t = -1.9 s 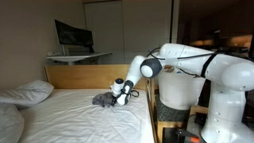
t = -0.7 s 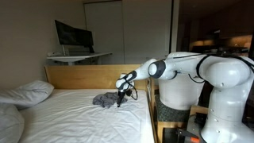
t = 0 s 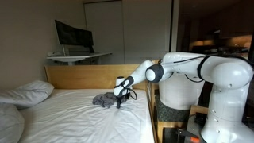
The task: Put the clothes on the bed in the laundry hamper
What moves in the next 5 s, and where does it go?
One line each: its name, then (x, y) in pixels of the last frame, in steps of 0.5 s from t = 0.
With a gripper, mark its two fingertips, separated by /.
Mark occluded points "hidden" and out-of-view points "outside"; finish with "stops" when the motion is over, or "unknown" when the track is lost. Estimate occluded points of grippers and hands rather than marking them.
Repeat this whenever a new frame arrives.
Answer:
gray shirt: (107, 99) (107, 99) (107, 99) (107, 99) (107, 99) (107, 99) (106, 99) (103, 95) (100, 91) (101, 85) (99, 82)
gripper: (120, 104)/(119, 109) (115, 101)/(112, 105) (113, 100)/(108, 103) (112, 100)/(109, 102) (111, 102)/(110, 102) (110, 102)/(110, 102) (107, 96)/(107, 96) (103, 86)/(103, 86) (99, 71)/(98, 72) (97, 57)/(97, 57) (97, 58)/(97, 59)

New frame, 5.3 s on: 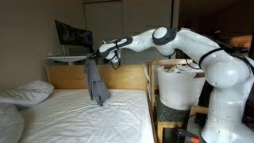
gray shirt: (96, 81) (79, 81) (90, 61) (88, 61) (86, 62) (87, 59) (100, 48) (95, 45) (92, 41) (106, 31) (129, 31)
gripper: (90, 58)/(90, 58) (81, 49)/(81, 49) (82, 32)/(82, 32) (82, 25)/(81, 25) (77, 26)/(77, 26) (84, 19)/(85, 19) (93, 3)/(93, 4) outside outside outside outside

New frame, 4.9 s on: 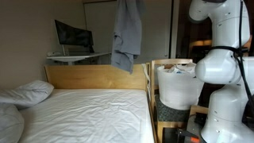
gray shirt: (128, 32) (135, 30) (140, 28) (141, 30) (156, 30) (171, 30) (180, 31) (180, 32) (184, 37) (188, 42) (191, 48)
gripper: outside outside outside outside outside outside outside outside (183, 3)/(183, 3) (189, 13)/(189, 14) (197, 20)/(198, 20)

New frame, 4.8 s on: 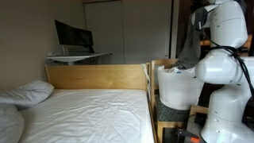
gray shirt: (191, 46) (191, 49) (191, 52) (191, 55) (189, 61) (187, 65) stops
gripper: (195, 18)/(196, 18) (195, 23)/(195, 23) (193, 24)/(193, 24) (191, 24)/(194, 24) (189, 23)/(197, 22) (186, 21)/(196, 19) (184, 19)/(195, 17) (179, 18)/(189, 17) (169, 10)/(180, 11) (162, 1)/(172, 4) outside

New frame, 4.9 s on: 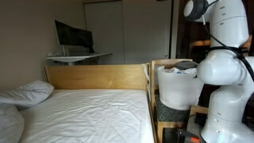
gripper: outside outside outside outside outside (127, 10)/(142, 5) (124, 29)/(136, 22) (128, 31)/(139, 23) (122, 37)/(133, 30) (106, 51)/(118, 46) (106, 51)/(118, 46)

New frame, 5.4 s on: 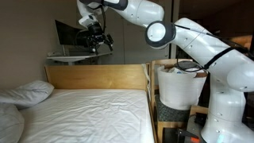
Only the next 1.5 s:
gripper: (99, 55)/(112, 51) (88, 55)/(102, 52) (73, 55)/(90, 54) (70, 54)/(87, 53)

